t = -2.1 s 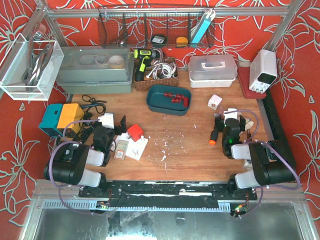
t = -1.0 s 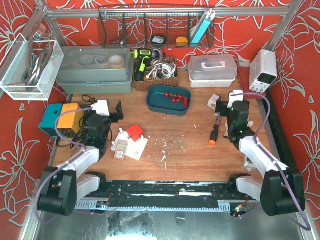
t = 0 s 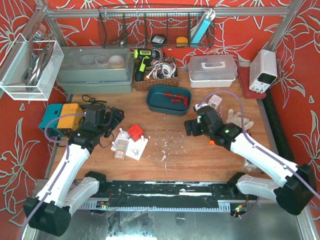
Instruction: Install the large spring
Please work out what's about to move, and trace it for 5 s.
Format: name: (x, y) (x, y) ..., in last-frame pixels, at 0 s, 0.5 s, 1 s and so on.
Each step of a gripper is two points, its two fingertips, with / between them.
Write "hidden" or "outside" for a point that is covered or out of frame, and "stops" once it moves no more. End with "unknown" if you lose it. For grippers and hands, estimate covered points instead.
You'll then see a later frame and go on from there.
red cube: (135, 133) (135, 133) (135, 133) (135, 133) (135, 132) (135, 131) hidden hidden hidden hidden (126, 103)
robot's left gripper: (112, 125)/(122, 112) (124, 137)/(137, 127) (127, 138)/(140, 128) (129, 138)/(142, 129) (132, 140)/(144, 132) (133, 138)/(143, 132) (134, 118)/(143, 112) (124, 112)/(132, 106) (122, 107)/(135, 98) (123, 106)/(139, 100) (113, 132)/(129, 128)
robot's right gripper: (185, 124)/(203, 119) (174, 135)/(190, 125) (178, 129)/(195, 120) (178, 129)/(196, 119) (179, 128)/(197, 119) stops

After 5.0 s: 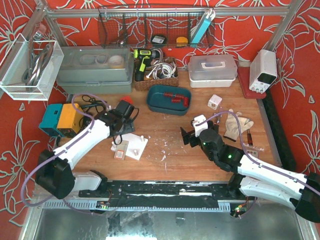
robot's left gripper: (113, 131)/(129, 127) (111, 149)/(129, 141) (109, 156)/(127, 147) (113, 158)/(131, 150) (118, 156)/(132, 150) (118, 157)/(131, 151) (120, 156)/(130, 152) (121, 154)/(130, 151) (127, 137)/(136, 134) (114, 114)/(122, 109) (108, 118)/(115, 113)

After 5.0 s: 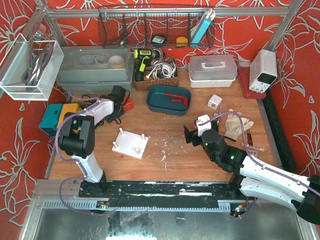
large red spring: (176, 100) (176, 100) (176, 100) hidden hidden hidden hidden hidden hidden hidden (163, 127)
robot's left gripper: (108, 118)/(115, 113) (104, 118)/(116, 109) (124, 111)/(138, 105) (140, 113)/(154, 115) (133, 115)/(149, 116) (130, 115)/(146, 114) (129, 114)/(145, 114) (129, 114)/(145, 114) (128, 115)/(144, 113) (130, 116)/(144, 113) (139, 114)/(149, 113)
robot's right gripper: (184, 126)/(204, 119) (184, 127)/(203, 119) (181, 122)/(199, 115) (177, 107)/(187, 100) (175, 101)/(179, 96) (173, 104)/(177, 99) (174, 104)/(177, 99) (177, 107)/(179, 102) (177, 107)/(180, 103) (174, 104)/(177, 99) (164, 131)/(167, 125)

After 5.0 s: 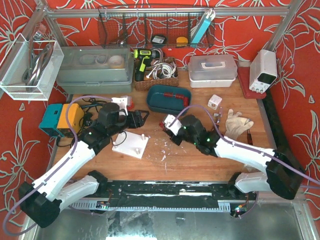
large red spring: (163, 127) (160, 131) (159, 131) (155, 131) (144, 132) hidden hidden hidden hidden (115, 145) (115, 145)
robot's left gripper: (138, 113)/(149, 113) (153, 127)/(162, 129) (158, 129)/(165, 130) (158, 130)/(162, 131) (132, 129)/(138, 128) (110, 139)/(116, 136) (109, 140)/(114, 136) (109, 141)/(115, 138) (109, 142)/(116, 138) (111, 134)/(122, 128) (134, 115)/(150, 115)
robot's right gripper: (164, 130)/(167, 124) (160, 135)/(164, 129) (159, 135)/(163, 129) (159, 136)/(163, 129) (167, 126)/(183, 113) (173, 125)/(191, 115) (174, 124)/(192, 114) (174, 124)/(192, 114) (174, 125)/(192, 114) (175, 124)/(192, 114) (176, 108)/(188, 101)

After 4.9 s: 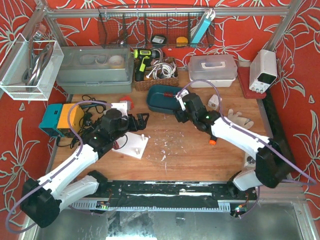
large red spring: hidden hidden hidden hidden hidden hidden hidden (170, 106) (161, 121) (155, 127) (153, 127)
robot's left gripper: (132, 115)/(148, 114) (135, 120)/(149, 123) (133, 118)/(148, 121) (131, 117)/(146, 119) (130, 116)/(145, 118) (129, 116)/(144, 118) (126, 117)/(142, 118) (131, 119)/(143, 118) (141, 115)/(150, 115) (150, 123)/(157, 122) (153, 124)/(156, 124)
robot's right gripper: (176, 110)/(190, 102) (177, 101)/(184, 97) (181, 104)/(188, 102) (181, 105)/(189, 104) (182, 104)/(188, 103) (182, 104)/(187, 103) (182, 99)/(187, 99) (174, 106)/(179, 103) (162, 126)/(166, 121) (157, 133)/(160, 127) (156, 133)/(158, 127)

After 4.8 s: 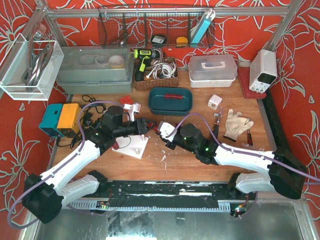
large red spring: (154, 127) (151, 128) (147, 128) hidden hidden hidden hidden hidden hidden (138, 152) (138, 152)
robot's left gripper: (152, 124)/(156, 124) (152, 125)/(155, 125) (139, 129)/(144, 129) (136, 140)/(142, 141) (133, 142)/(139, 142) (134, 143)/(139, 143) (133, 143)/(139, 143) (133, 143)/(139, 143) (133, 144)/(140, 144) (129, 132)/(144, 131) (132, 117)/(148, 117)
robot's right gripper: (156, 133)/(159, 127) (154, 135)/(159, 126) (171, 121)/(189, 109) (184, 118)/(203, 111) (184, 119)/(203, 112) (184, 120)/(203, 112) (185, 119)/(204, 112) (186, 119)/(204, 112) (186, 118)/(205, 112) (180, 117)/(197, 108) (177, 104)/(184, 99)

